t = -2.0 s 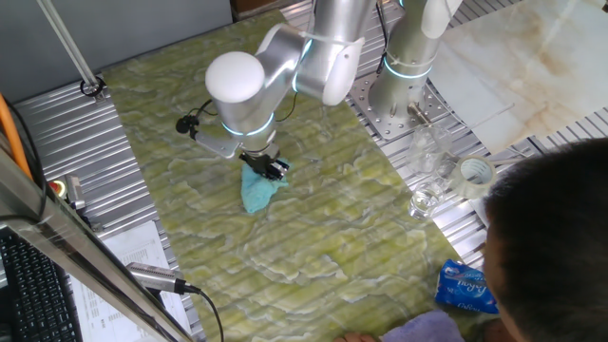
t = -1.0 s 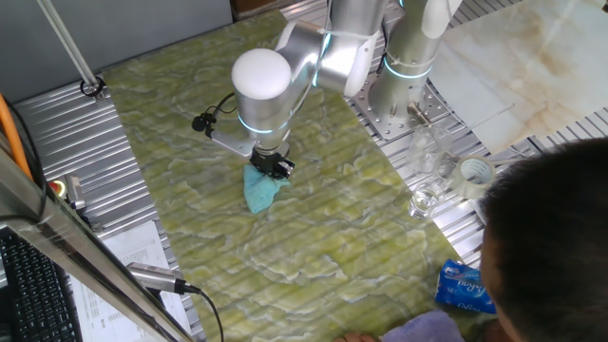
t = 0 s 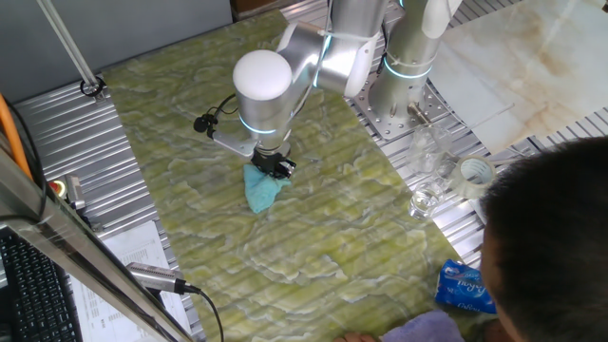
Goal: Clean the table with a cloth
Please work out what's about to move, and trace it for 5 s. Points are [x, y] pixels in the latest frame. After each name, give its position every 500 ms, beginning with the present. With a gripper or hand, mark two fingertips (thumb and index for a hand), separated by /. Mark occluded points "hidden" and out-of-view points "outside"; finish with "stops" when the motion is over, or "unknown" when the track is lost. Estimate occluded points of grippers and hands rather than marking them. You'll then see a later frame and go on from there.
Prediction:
turquoise cloth: [263, 186] [265, 187] [268, 188] [273, 190] [279, 192] [285, 196] [290, 201] [294, 202] [294, 197] [291, 191] [273, 183]
black robot gripper: [273, 179]/[277, 181] [275, 181]/[280, 183] [279, 183]/[284, 185] [285, 184]/[290, 186] [291, 188]/[296, 190] [297, 192]/[301, 194] [302, 195]/[307, 197] [305, 195]/[310, 197] [304, 186]/[309, 188] [300, 178]/[305, 180] [281, 168]/[285, 170]

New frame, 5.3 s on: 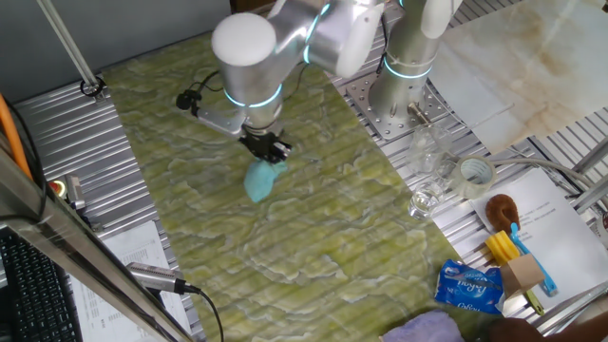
turquoise cloth: [262, 178] [258, 164] [257, 158] [256, 157] [255, 154] [238, 140] [238, 140] [237, 140] [239, 142] [241, 146] [242, 148]
black robot gripper: [269, 162]/[274, 164] [259, 148]/[265, 149] [257, 141]/[262, 142] [258, 141]/[264, 142] [259, 141]/[264, 143] [242, 128]/[247, 130] [242, 128]/[247, 129] [242, 127]/[247, 129] [239, 124]/[249, 128] [232, 119]/[252, 127] [230, 118]/[253, 127]
human hand on the right: [492, 340]/[487, 331] [492, 340]/[487, 331] [492, 340]/[487, 331] [492, 340]/[487, 331] [492, 340]/[487, 331] [492, 340]/[487, 331] [492, 340]/[487, 331] [492, 340]/[487, 331] [494, 340]/[488, 332] [496, 340]/[490, 334] [471, 309]/[458, 296]

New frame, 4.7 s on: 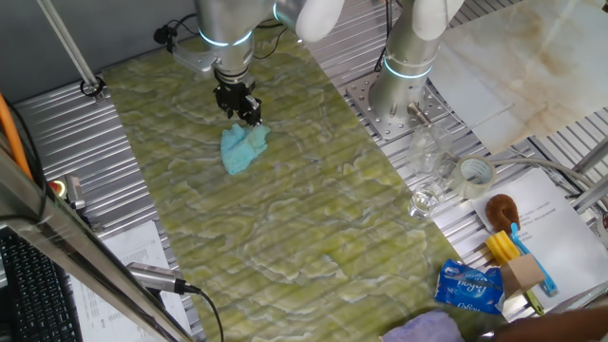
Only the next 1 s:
human hand on the right: [497, 340]/[490, 334] [454, 287]/[437, 271] [328, 210]/[308, 197]

